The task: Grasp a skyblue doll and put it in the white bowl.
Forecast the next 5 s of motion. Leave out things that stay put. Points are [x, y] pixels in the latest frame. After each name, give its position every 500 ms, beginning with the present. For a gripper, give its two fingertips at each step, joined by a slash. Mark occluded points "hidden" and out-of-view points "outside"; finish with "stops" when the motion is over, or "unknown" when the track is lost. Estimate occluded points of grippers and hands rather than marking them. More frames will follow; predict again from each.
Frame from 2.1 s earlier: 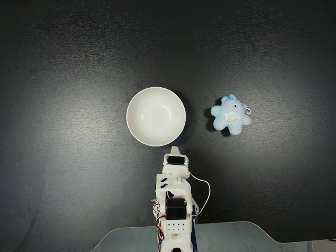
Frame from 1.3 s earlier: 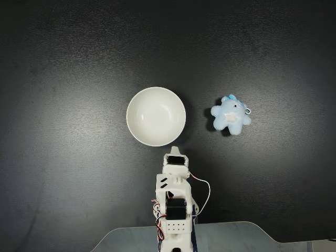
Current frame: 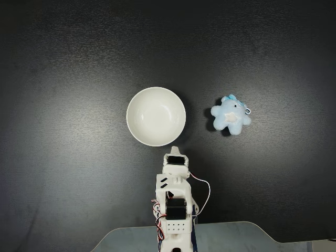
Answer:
white robot gripper: [175, 147]/[175, 149] [175, 145]/[175, 147] [174, 133]/[174, 135] [180, 131]/[180, 133] [214, 134]/[213, 136] [235, 135]/[234, 138] [238, 129]/[236, 131] [238, 122]/[236, 125] [235, 123]/[234, 125] [236, 118]/[232, 126] [239, 107]/[232, 125]

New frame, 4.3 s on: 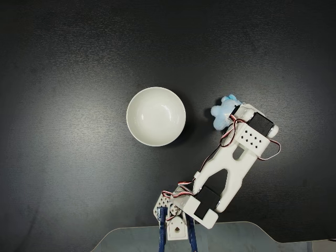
sky-blue plush doll: [231, 115] [231, 115] [231, 115] [231, 115] [230, 115] [229, 116] [240, 110] [216, 114] [156, 112] [152, 115] [152, 117]
white robot gripper: [234, 123]/[233, 126] [238, 112]/[232, 125] [241, 100]/[231, 125] [240, 94]/[228, 125] [244, 88]/[229, 122] [233, 110]/[228, 121] [242, 107]/[238, 114] [219, 110]/[216, 118] [155, 107]/[157, 117] [151, 111]/[154, 120] [151, 113]/[154, 121]

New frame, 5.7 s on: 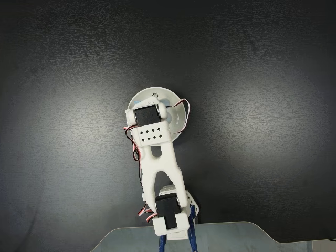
sky-blue plush doll: [152, 115] [153, 121] stops
white robot gripper: [150, 109]/[154, 121] [138, 85]/[154, 121] [131, 54]/[149, 107] [146, 86]/[158, 123] [161, 118]/[167, 140] [176, 150]/[176, 156] [176, 148]/[176, 153] [175, 147]/[175, 150] stops

